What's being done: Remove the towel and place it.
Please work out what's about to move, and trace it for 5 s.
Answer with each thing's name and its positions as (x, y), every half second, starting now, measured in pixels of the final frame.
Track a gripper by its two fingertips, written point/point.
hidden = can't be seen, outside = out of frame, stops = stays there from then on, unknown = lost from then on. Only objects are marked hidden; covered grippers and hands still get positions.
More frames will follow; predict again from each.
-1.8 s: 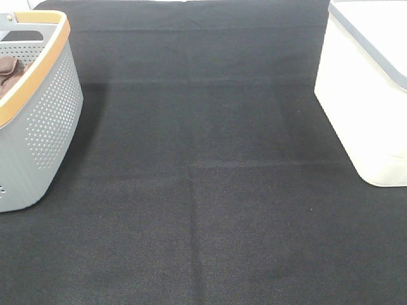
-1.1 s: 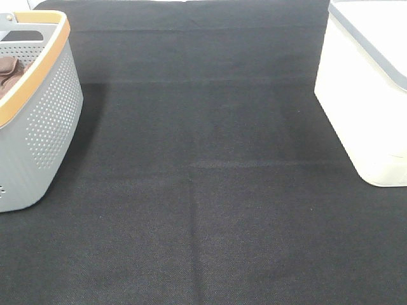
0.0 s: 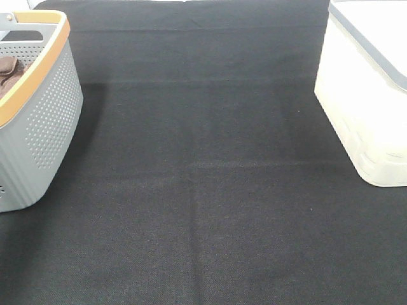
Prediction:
brown towel: (8, 80) (8, 80) (8, 80) (8, 80) (8, 80) (8, 80) (8, 80) (8, 73) (15, 44) (19, 39) (115, 45)

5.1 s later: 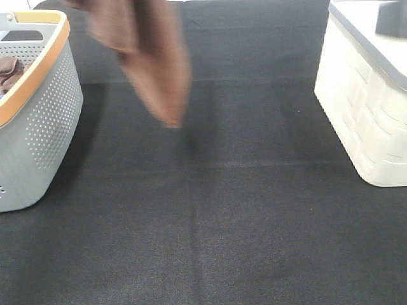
brown towel: (146, 48) (171, 45) (209, 57) (205, 57) (188, 54) (206, 56) (201, 58) (196, 60) (200, 55) (200, 51) (201, 46)
right gripper: (376, 30)/(382, 9) (293, 20)/(293, 3) (208, 36)/(205, 19) (181, 45)/(177, 27) (191, 29)/(185, 11) (193, 29)/(186, 10) (183, 29)/(177, 11) (174, 29)/(167, 13) (190, 32)/(184, 15) (211, 29)/(206, 16) (232, 27)/(229, 16)

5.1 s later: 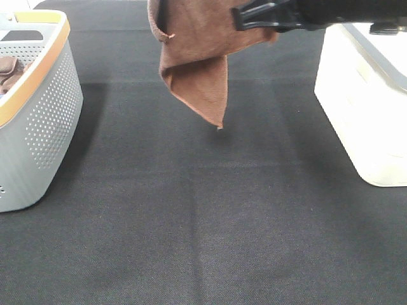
brown towel: (201, 44) (188, 49) (175, 53) (169, 64) (178, 87) (192, 98) (204, 65) (207, 50) (216, 64) (216, 89) (209, 112)
left gripper: outside outside outside outside outside outside outside outside (145, 53)/(149, 53) (134, 84)/(138, 83) (120, 121)/(125, 120)
right gripper: (238, 27)/(235, 17) (219, 37)/(216, 27) (200, 47)/(196, 37) (196, 56)/(192, 46) (221, 64)/(217, 56) (254, 55)/(253, 49) outside outside (285, 55)/(290, 55) (280, 78)/(285, 78) (278, 118)/(283, 118)

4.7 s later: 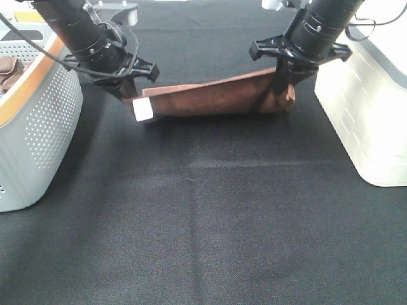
brown towel: (215, 97) (205, 119) (200, 145) (203, 158) (209, 169) (211, 165) (212, 164) (206, 162) (220, 162) stops
left gripper: (127, 100)/(132, 99) (116, 131)/(122, 130) (106, 180)/(112, 179) (80, 193)/(103, 196) (71, 195)/(117, 202) (70, 177)/(116, 181) (72, 170)/(119, 173) (62, 160)/(109, 168) (31, 138)/(81, 149) (73, 129)/(122, 128) (55, 90)/(108, 90)
right gripper: (277, 91)/(282, 91) (278, 132)/(284, 132) (280, 171)/(286, 172) (280, 191)/(318, 192) (279, 180)/(326, 182) (279, 166)/(328, 170) (279, 158)/(328, 162) (271, 152)/(319, 157) (294, 147)/(345, 147) (273, 117)/(326, 118) (295, 91)/(349, 93)

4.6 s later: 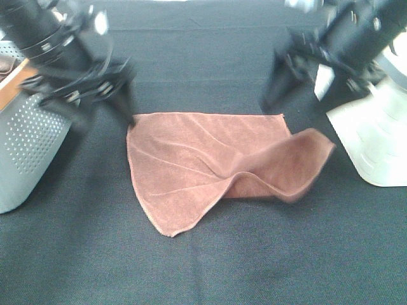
left gripper: (84, 127)/(132, 124) (48, 81)/(102, 82) (13, 35)/(71, 39) outside outside outside outside outside outside outside outside
right gripper: (267, 111)/(321, 112) (302, 86)/(356, 88) (337, 62)/(390, 65) outside outside outside outside outside outside outside outside

